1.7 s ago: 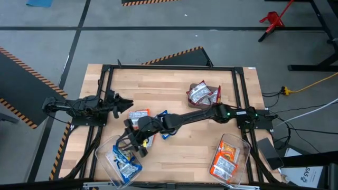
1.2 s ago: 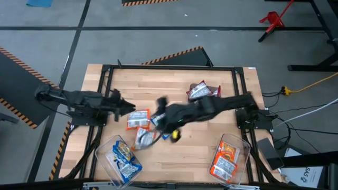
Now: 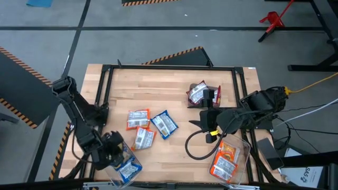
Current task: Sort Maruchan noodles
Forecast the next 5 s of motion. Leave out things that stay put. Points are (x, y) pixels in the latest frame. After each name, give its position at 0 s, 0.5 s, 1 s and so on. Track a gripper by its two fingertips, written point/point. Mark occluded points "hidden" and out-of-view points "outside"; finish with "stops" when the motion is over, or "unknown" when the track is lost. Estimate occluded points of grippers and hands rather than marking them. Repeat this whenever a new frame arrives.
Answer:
blue noodle packet with yellow picture: (121, 153) (119, 157) (118, 159) stops
blue noodle packet with white label: (164, 125) (164, 125) (164, 125) (164, 125) (164, 125) (164, 125) (164, 125) (164, 123) (163, 123) (151, 137) (139, 151)
robot's left gripper: (123, 153)/(123, 153) (118, 147)/(118, 147) (124, 155)/(124, 155) (125, 157)/(125, 157) (128, 158)/(128, 158) (134, 149)/(135, 151) (133, 134)/(135, 140) (129, 126)/(131, 132) (129, 126)/(130, 131) (129, 124)/(131, 130) (129, 121)/(131, 127)
robot's right gripper: (189, 121)/(189, 109) (189, 121)/(188, 109) (189, 123)/(188, 111) (189, 124)/(188, 112) (186, 126)/(185, 115) (179, 132)/(178, 123) (175, 131)/(174, 119) (173, 127)/(173, 118) (173, 123)/(173, 123) (161, 120)/(161, 120) (142, 133)/(142, 133)

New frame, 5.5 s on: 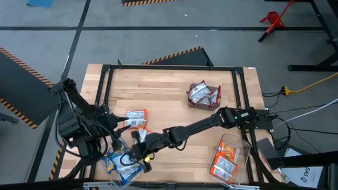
blue noodle packet with white label: (127, 165) (124, 170) (124, 171) (123, 172) (121, 173) (124, 172) stops
orange noodle packet: (144, 139) (145, 139) (145, 139) (144, 139) (144, 139) (144, 139) (144, 139) (144, 139) (143, 139) (141, 139) (153, 136)
robot's right gripper: (124, 157)/(124, 157) (123, 167)/(123, 167) (124, 166)/(121, 161) (126, 164)/(122, 156) (125, 172)/(122, 166) (127, 162)/(124, 155) (141, 141)/(138, 135) (159, 138)/(157, 132) (156, 138)/(154, 133) (151, 139)/(149, 134) (150, 137)/(150, 137)

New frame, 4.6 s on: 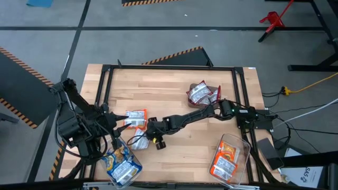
orange noodle packet: (140, 139) (156, 135) (172, 130) (195, 128) (223, 146) (247, 151) (243, 149) (238, 152) (233, 150) (235, 154) (234, 154)
robot's left gripper: (129, 118)/(132, 123) (129, 118)/(131, 124) (129, 118)/(131, 124) (129, 116)/(132, 122) (129, 114)/(132, 120) (131, 111)/(134, 117) stops
robot's right gripper: (150, 140)/(149, 135) (151, 137)/(151, 136) (163, 127)/(163, 127) (199, 129)/(199, 129) (227, 145)/(227, 145) (253, 149)/(253, 149) (255, 147)/(255, 147) (244, 149)/(245, 149) (231, 153)/(232, 150) (234, 159)/(235, 155) (238, 159)/(239, 155)

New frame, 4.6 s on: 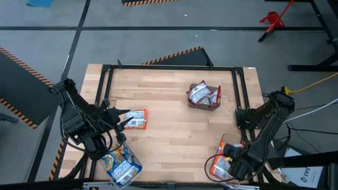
orange noodle packet: (135, 119) (135, 119) (135, 119) (135, 119) (135, 119) (135, 119) (135, 119) (136, 120) (137, 118) (141, 118) (154, 123)
robot's right gripper: (236, 161)/(238, 157) (231, 158)/(232, 155) (226, 158)/(227, 154) (226, 160)/(227, 156) (224, 156)/(225, 152) (172, 134)/(172, 129) (146, 116)/(148, 105) (139, 113)/(141, 104) (144, 114)/(145, 108) (148, 113)/(148, 113) (154, 120)/(154, 120)

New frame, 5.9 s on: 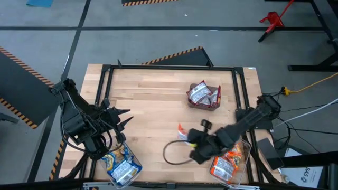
orange noodle packet: (185, 135) (216, 144) (225, 161) (222, 169) (224, 170) (226, 168) (225, 166) (224, 164) stops
robot's left gripper: (131, 111)/(134, 117) (131, 110)/(134, 116) (131, 109)/(134, 114) (132, 105)/(136, 110) (132, 105)/(136, 110) (132, 105)/(136, 110) (132, 105)/(136, 110) (132, 105)/(136, 110) (132, 103)/(136, 109) (133, 102)/(137, 108) (130, 96)/(134, 101)
robot's right gripper: (190, 138)/(190, 138) (220, 145)/(220, 145) (234, 164)/(234, 164) (234, 174)/(234, 174) (237, 176)/(237, 176) (242, 172)/(242, 172) (237, 168)/(237, 168) (232, 158)/(233, 157) (233, 157)/(237, 153) (234, 157)/(238, 153) (219, 145)/(220, 138)

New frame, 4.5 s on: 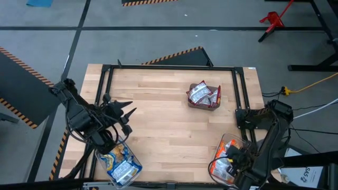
robot's left gripper: (133, 102)/(137, 108) (130, 96)/(134, 101) (125, 105)/(123, 112) (123, 112)/(119, 119) (123, 101)/(121, 107) (114, 100)/(111, 105) (127, 107)/(125, 112) (128, 113)/(126, 118) (131, 113)/(130, 117) stops
robot's right gripper: (234, 157)/(238, 153) (219, 145)/(220, 138) (237, 93)/(239, 88) (228, 110)/(228, 109) (225, 118)/(225, 118) (248, 125)/(247, 125) (239, 126)/(239, 126) (230, 135)/(230, 134) (221, 127)/(221, 127) (217, 120)/(217, 120) (216, 117)/(216, 117)

